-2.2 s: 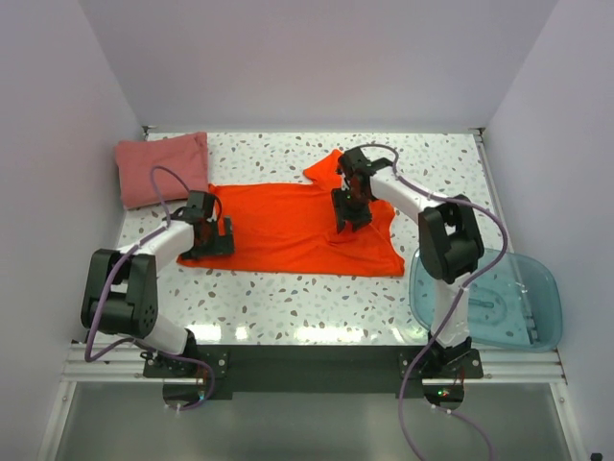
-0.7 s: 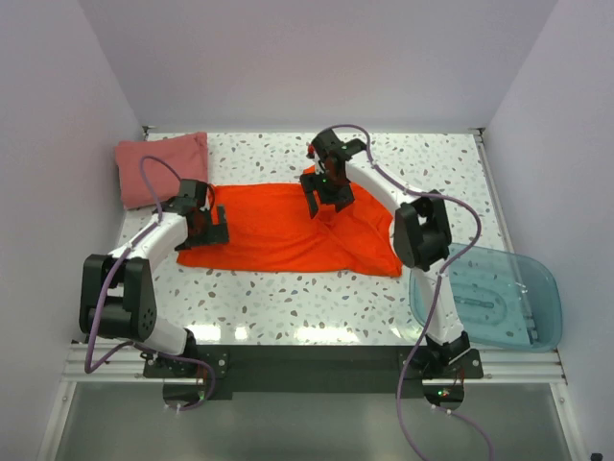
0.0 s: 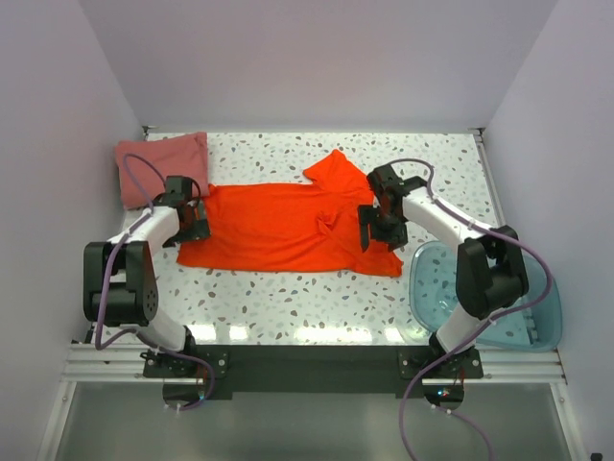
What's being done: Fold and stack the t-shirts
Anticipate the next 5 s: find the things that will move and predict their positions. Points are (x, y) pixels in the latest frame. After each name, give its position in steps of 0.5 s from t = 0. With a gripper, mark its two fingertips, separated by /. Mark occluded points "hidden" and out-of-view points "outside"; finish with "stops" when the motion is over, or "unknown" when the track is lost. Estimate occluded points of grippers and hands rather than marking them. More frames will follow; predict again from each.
robot's left gripper: (175, 244)/(201, 238) (181, 243)/(199, 239) (188, 242)/(192, 241) (190, 246)/(190, 246) (178, 242)/(178, 242) (178, 251)/(189, 248) (183, 248)/(183, 248) (172, 247)/(172, 247) (168, 253)/(168, 253) (147, 260)/(172, 249) (179, 232)/(211, 223)
robot's right gripper: (365, 250)/(388, 250) (369, 252)/(391, 252) (371, 254)/(389, 254) (375, 254)/(392, 254) (378, 253)/(398, 253) (376, 255)/(398, 255) (381, 258)/(394, 258) (390, 259)/(390, 259) (392, 261)/(392, 261) (392, 262)/(399, 261) (371, 235)/(393, 233)

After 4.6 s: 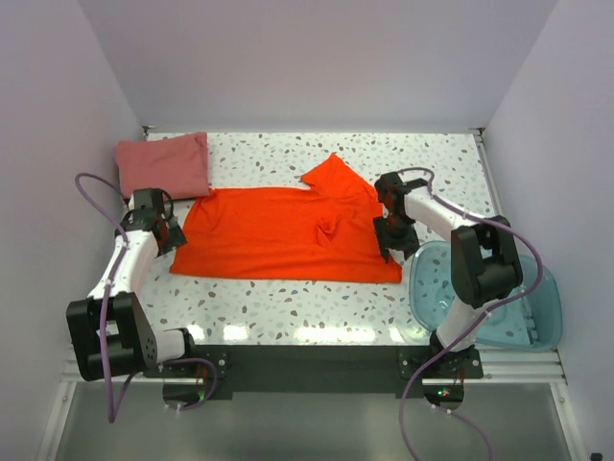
orange t-shirt: (292, 232) (292, 232) (292, 233) (297, 247) (300, 257) stops
robot's left gripper: (145, 259)/(174, 246) (193, 231)/(224, 224) (208, 249)/(237, 242) (204, 272)/(234, 261) (206, 239)/(235, 227) (210, 244)/(239, 234) (210, 254)/(239, 244) stops
robot's right gripper: (387, 260)/(404, 258) (363, 234)/(384, 232) (349, 260)/(369, 260) (358, 281)/(380, 281) (352, 253)/(370, 253) (334, 242)/(347, 242) (343, 260)/(355, 259) (342, 260)/(352, 259) (340, 244)/(351, 243) (341, 245)/(350, 245) (349, 250)/(349, 250)

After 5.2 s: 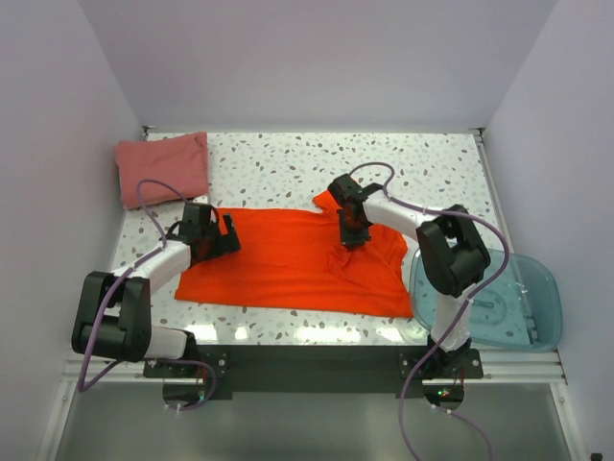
robot's left gripper: (210, 255)/(238, 246) (210, 255)/(238, 246) (206, 253)/(235, 245) (206, 260)/(235, 252) (206, 258)/(235, 249) (205, 263)/(234, 253) (195, 238)/(225, 228) (178, 223)/(205, 212) (181, 220)/(199, 212) (190, 216)/(192, 215) (194, 218)/(194, 218)
robot's right gripper: (351, 249)/(351, 249) (348, 244)/(348, 244) (342, 230)/(364, 232) (354, 264)/(380, 266) (352, 273)/(378, 274) (352, 278)/(378, 280) (352, 270)/(379, 272) (357, 266)/(384, 270) (360, 269)/(388, 273) (350, 246)/(379, 248) (337, 205)/(364, 206)

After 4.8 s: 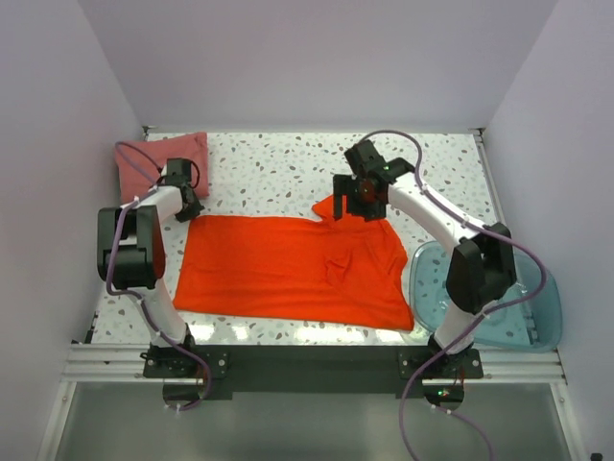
orange t-shirt: (298, 267) (298, 267) (298, 267) (298, 267) (298, 267) (298, 268) (297, 276) (296, 283) stops
robot's left gripper: (192, 217)/(192, 217) (197, 217)/(197, 217) (196, 217)/(196, 217) (196, 218)/(196, 218) (196, 215)/(196, 215) (192, 208)/(192, 208) (182, 222)/(182, 222) (176, 241)/(176, 241) (159, 252)/(183, 240) (176, 247)/(203, 235) (180, 245)/(208, 234)
robot's right gripper: (337, 218)/(365, 219) (341, 191)/(365, 192) (342, 184)/(360, 184) (343, 186)/(356, 186) (351, 187)/(351, 187) (367, 190)/(367, 190) (380, 232)/(380, 232) (392, 264)/(392, 264) (390, 281)/(403, 280) (368, 269)/(383, 269) (353, 265)/(365, 265)

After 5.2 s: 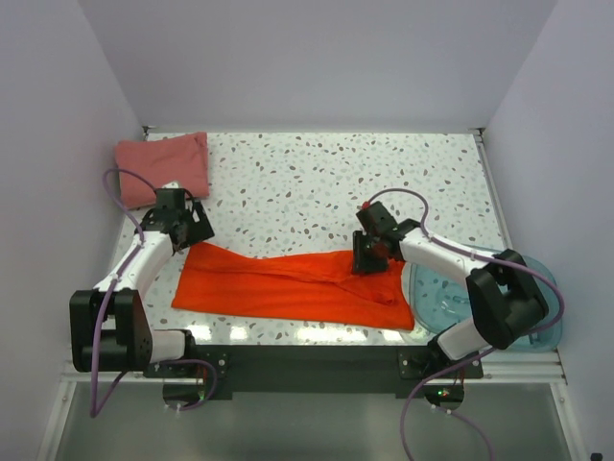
orange t-shirt: (296, 287) (296, 287) (296, 289) (296, 292) (295, 292) (289, 292) (279, 289) (277, 288) (279, 283) (287, 262) (292, 254)
robot's left gripper: (180, 245)/(208, 234) (179, 244)/(207, 234) (179, 250)/(207, 240) (181, 251)/(208, 242) (186, 250)/(207, 243) (194, 247)/(194, 247) (175, 249)/(175, 249) (174, 248)/(174, 248) (173, 248)/(173, 248) (175, 245)/(175, 245) (170, 243)/(177, 239)
robot's right gripper: (353, 272)/(363, 272) (355, 280)/(355, 280) (351, 291)/(351, 291) (347, 312)/(349, 312) (344, 275)/(364, 276) (363, 255)/(384, 258) (361, 247)/(382, 249) (365, 249)/(385, 251) (380, 251)/(380, 251) (381, 214)/(381, 214) (382, 206)/(382, 206)

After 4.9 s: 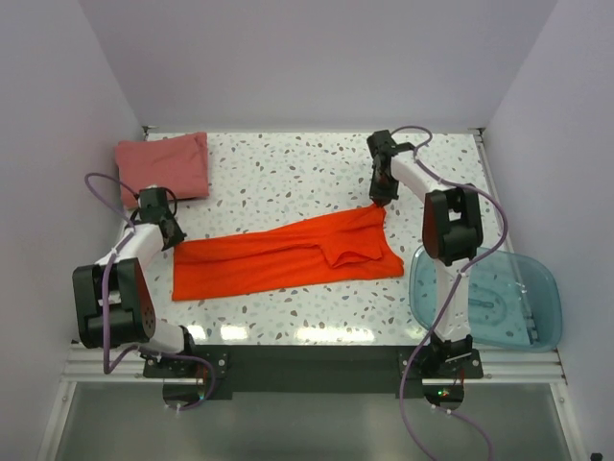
orange t-shirt: (292, 255) (294, 254) (294, 254) (294, 254) (294, 254) (295, 254) (296, 256) (296, 259) (294, 256) (296, 244) (293, 239)
robot's left gripper: (172, 242)/(176, 241) (160, 241)/(180, 231) (200, 223)/(220, 218) (238, 236)/(257, 235) (238, 236)/(257, 235) (239, 237)/(257, 236) (239, 239)/(258, 238) (232, 248)/(251, 247) (228, 255)/(246, 254) (239, 272)/(253, 270) (261, 266)/(275, 266)
robot's right gripper: (381, 206)/(381, 206) (375, 201)/(391, 203) (372, 212)/(393, 215) (372, 254)/(389, 256) (379, 255)/(379, 255) (382, 257)/(382, 257) (377, 267)/(395, 270) (358, 250)/(375, 252) (351, 248)/(369, 249) (346, 202)/(363, 205) (335, 182)/(356, 186)

